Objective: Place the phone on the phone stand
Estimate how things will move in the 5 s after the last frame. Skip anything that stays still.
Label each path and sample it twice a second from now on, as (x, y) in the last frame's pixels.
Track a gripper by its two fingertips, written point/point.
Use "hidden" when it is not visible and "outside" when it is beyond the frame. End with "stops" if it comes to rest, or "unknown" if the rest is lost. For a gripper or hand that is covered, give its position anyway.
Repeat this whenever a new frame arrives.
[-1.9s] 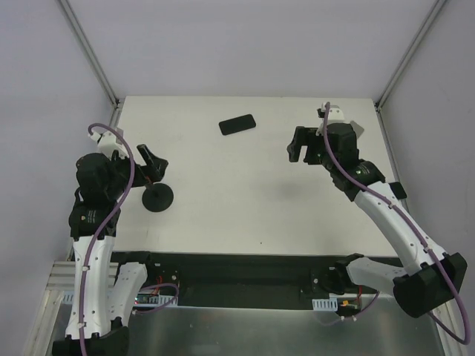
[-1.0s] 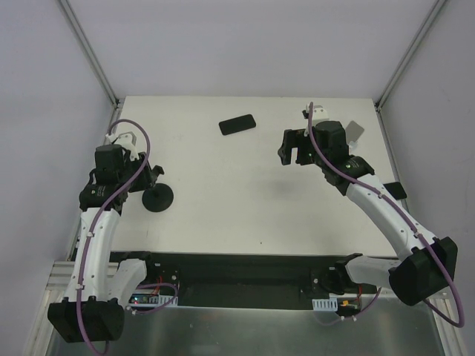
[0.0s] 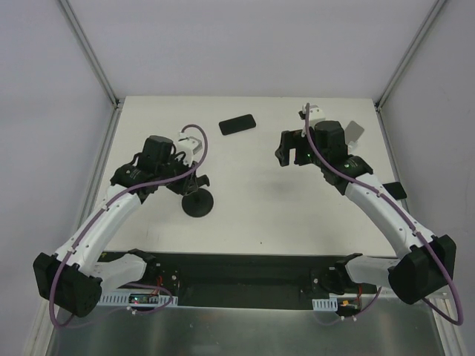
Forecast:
robot's left gripper: (194, 184)/(198, 187) (197, 178)/(210, 188) (183, 169)/(205, 183) (183, 169)/(206, 183) (186, 171)/(210, 185) (177, 167)/(203, 180) (173, 164)/(200, 176) stops
robot's right gripper: (276, 153)/(300, 147) (285, 153)/(310, 151) (345, 160)/(369, 175) (366, 177)/(383, 197) (376, 181)/(390, 203) (378, 184)/(391, 204) (377, 181)/(388, 201) (378, 183)/(387, 202) (378, 186)/(388, 205) stops

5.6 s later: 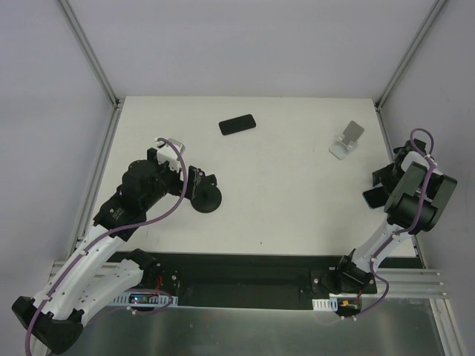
blue-edged phone: (384, 194) (383, 193) (382, 192) (369, 183) (328, 154) (256, 161) (248, 162) (238, 174) (220, 190) (222, 208) (220, 217)
robot's left gripper: (174, 164)/(200, 177) (175, 165)/(200, 177) (175, 165)/(201, 177) (176, 165)/(202, 176) (187, 148)/(210, 159) (225, 152)/(241, 158) (240, 158)/(246, 159) (241, 163)/(242, 164) (211, 184)/(212, 185) (219, 200)/(219, 201) (221, 198)/(222, 206)
robot's right gripper: (376, 187)/(388, 205) (376, 186)/(387, 203) (376, 186)/(387, 201) (370, 179)/(384, 192) (323, 153)/(342, 157) (248, 171)/(267, 160) (237, 174)/(257, 162) (236, 183)/(258, 168) (233, 209)/(246, 188) (224, 219)/(224, 212) (219, 229)/(218, 228)

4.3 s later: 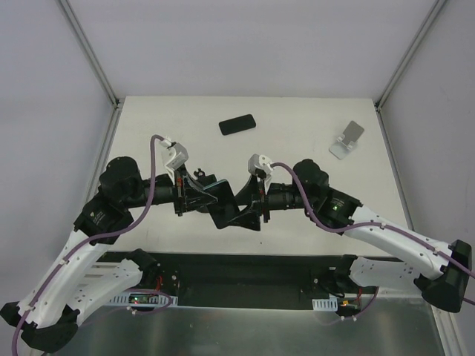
black round-base phone stand: (206, 193) (206, 193) (206, 193) (206, 193) (206, 193) (206, 193) (206, 193) (206, 193) (207, 192) (216, 197) (222, 202)
blue-edged phone: (222, 204) (221, 216) (219, 219) (215, 216) (192, 210) (176, 212) (177, 212) (185, 209) (193, 209) (217, 199) (234, 195)
robot's left gripper: (218, 196)/(218, 197) (218, 204)/(219, 206) (222, 198)/(222, 206) (222, 208)/(222, 208) (197, 193)/(197, 193) (174, 198)/(175, 199) (176, 198)/(177, 199) (188, 195)/(189, 195) (192, 196)/(193, 197) (222, 188)/(223, 189) (241, 186)/(241, 187)
robot's right gripper: (226, 222)/(228, 205) (220, 224)/(220, 222) (217, 227)/(217, 226) (217, 227)/(217, 226) (220, 215)/(232, 196) (215, 186)/(225, 179) (213, 183)/(220, 178) (213, 182)/(218, 178) (217, 178)/(218, 177) (228, 181)/(229, 180) (230, 187)/(230, 186)

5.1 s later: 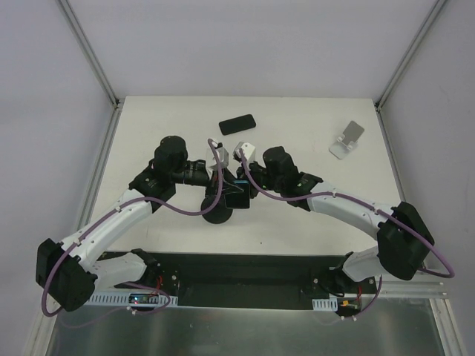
black round-base phone stand: (223, 203) (223, 203) (223, 203) (221, 199) (222, 198) (206, 188) (194, 177) (191, 157) (196, 139) (198, 138) (200, 136)
blue-edged phone: (237, 194) (237, 194) (234, 193) (223, 192) (222, 176) (206, 169) (194, 158) (187, 137) (188, 118) (192, 119) (194, 119)
robot's left gripper: (244, 187)/(244, 188) (243, 185)/(243, 186) (239, 184)/(239, 185) (225, 186)/(226, 187) (223, 171)/(224, 172) (206, 162)/(207, 163) (192, 153)/(194, 154) (189, 120)/(190, 120) (191, 104)/(191, 105) (198, 107)/(198, 108) (198, 98)/(202, 113)
robot's right gripper: (230, 187)/(231, 187) (230, 188)/(231, 187) (230, 187)/(230, 187) (231, 187)/(232, 187) (234, 187)/(239, 186) (250, 181)/(271, 173) (246, 185)/(265, 177) (240, 192)/(256, 182) stops

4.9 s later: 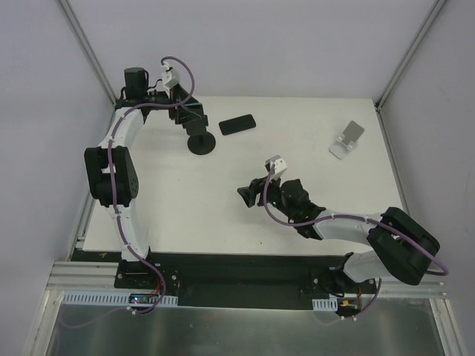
black phone: (237, 125) (237, 125) (237, 125) (237, 125) (237, 125) (237, 125) (238, 125) (238, 126) (243, 134) (258, 151) (262, 155)
robot's left gripper: (199, 101)/(201, 113) (172, 85)/(189, 91) (212, 138)/(231, 147) (203, 149)/(224, 157) (194, 149)/(217, 154) (193, 150)/(215, 154) (190, 150)/(212, 153) stops
robot's right gripper: (238, 189)/(252, 181) (247, 185)/(263, 180) (322, 152)/(342, 165) (339, 133)/(357, 146) (269, 118)/(279, 126) (233, 106)/(234, 107) (229, 113)/(229, 113) (233, 118)/(233, 118) (236, 125)/(236, 125) (255, 149)/(257, 150) (256, 140)/(279, 143)

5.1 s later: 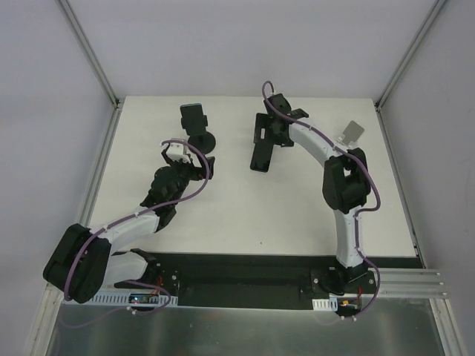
silver folding phone stand: (347, 140) (347, 140) (347, 140) (347, 140) (346, 139) hidden hidden (237, 135) stops
robot's left gripper: (190, 153)/(213, 156) (192, 154)/(215, 157) (195, 154)/(218, 159) (196, 155)/(219, 159) (187, 152)/(211, 154) (163, 160)/(188, 153) (166, 161)/(191, 155) (167, 160)/(192, 154) stops
robot's right gripper: (259, 143)/(282, 145) (322, 138)/(344, 151) (344, 127)/(363, 140) (346, 127)/(362, 138) (343, 126)/(357, 133) (264, 108)/(281, 109) (236, 117)/(253, 116) (233, 125)/(250, 125) (232, 129)/(248, 129) (228, 127)/(250, 127) (251, 128)/(275, 132)

